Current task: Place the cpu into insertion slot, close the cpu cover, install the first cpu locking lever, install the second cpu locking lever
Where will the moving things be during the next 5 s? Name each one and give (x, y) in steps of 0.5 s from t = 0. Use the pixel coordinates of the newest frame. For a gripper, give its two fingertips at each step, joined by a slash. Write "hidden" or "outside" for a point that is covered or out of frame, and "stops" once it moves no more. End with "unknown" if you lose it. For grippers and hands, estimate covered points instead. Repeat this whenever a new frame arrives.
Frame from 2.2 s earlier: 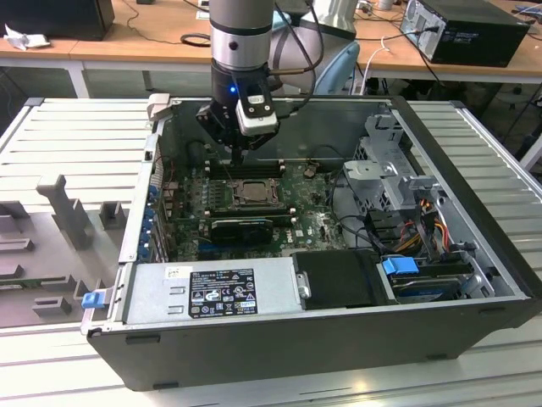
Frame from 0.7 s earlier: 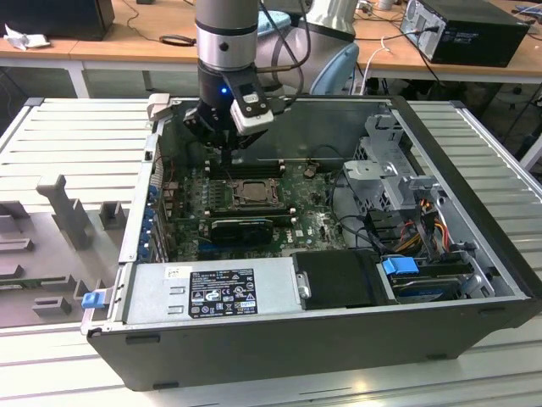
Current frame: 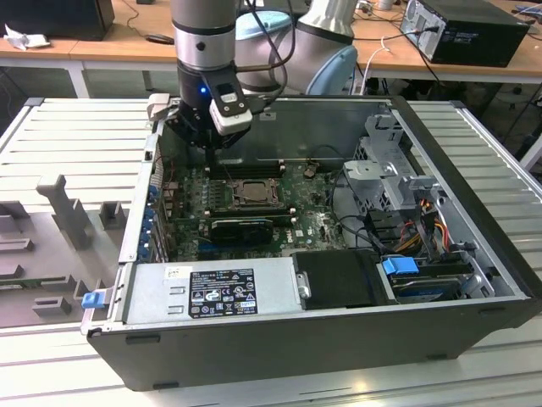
metal cpu locking lever: (228, 171) (228, 171) (228, 171) (228, 171) (231, 170) (238, 170) (251, 172) stops
gripper: (211, 165)/(211, 165) (211, 163)/(210, 163) (211, 161)/(211, 161) (213, 159)/(212, 159) (222, 160)/(222, 160) (232, 161)/(232, 161) (235, 163)/(234, 163) (236, 162)/(235, 162) (237, 163)/(237, 163) (239, 164)/(238, 164) (243, 168)/(243, 168)

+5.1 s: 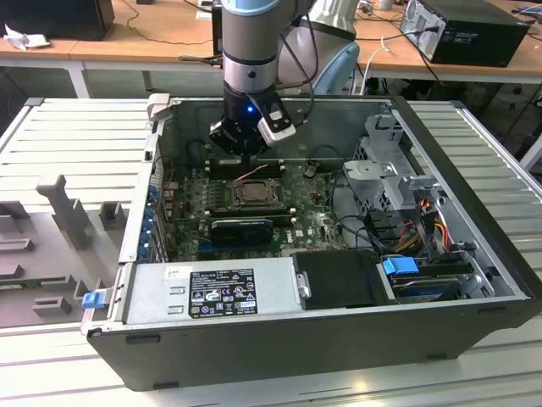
gripper: (245, 169)/(244, 169) (249, 169)/(249, 169) (252, 170)/(252, 170) (256, 170)/(255, 170) (258, 171)/(258, 171) (259, 172)/(259, 172) (261, 175)/(261, 175) stops

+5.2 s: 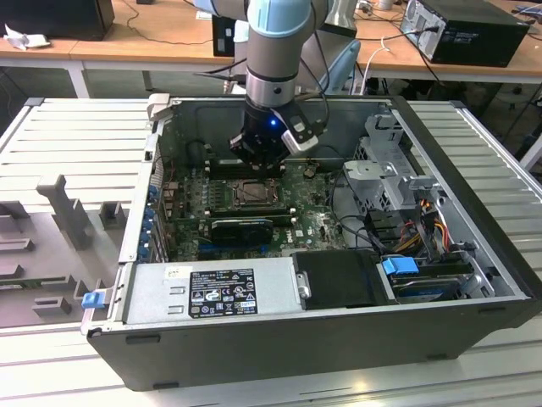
gripper: (261, 177)/(261, 178) (262, 170)/(261, 170) (262, 170)/(262, 170) (262, 171)/(262, 171) (262, 172)/(262, 172) (262, 173)/(262, 173) (263, 174)/(262, 174) (263, 168)/(263, 168) (264, 163)/(263, 163) (264, 166)/(264, 166) (265, 172)/(264, 172)

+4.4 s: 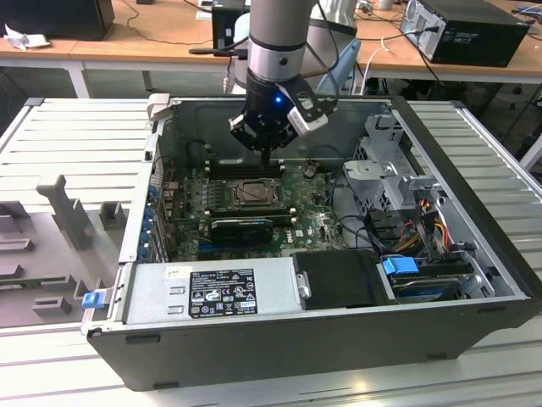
gripper: (264, 165)/(263, 165) (265, 171)/(264, 171) (265, 173)/(264, 173) (266, 184)/(266, 184) (266, 196)/(266, 196) (256, 196)/(255, 196) (253, 199)/(252, 199) (245, 199)/(245, 199) (240, 199)/(239, 199) (239, 201)/(239, 201) (237, 206)/(236, 206)

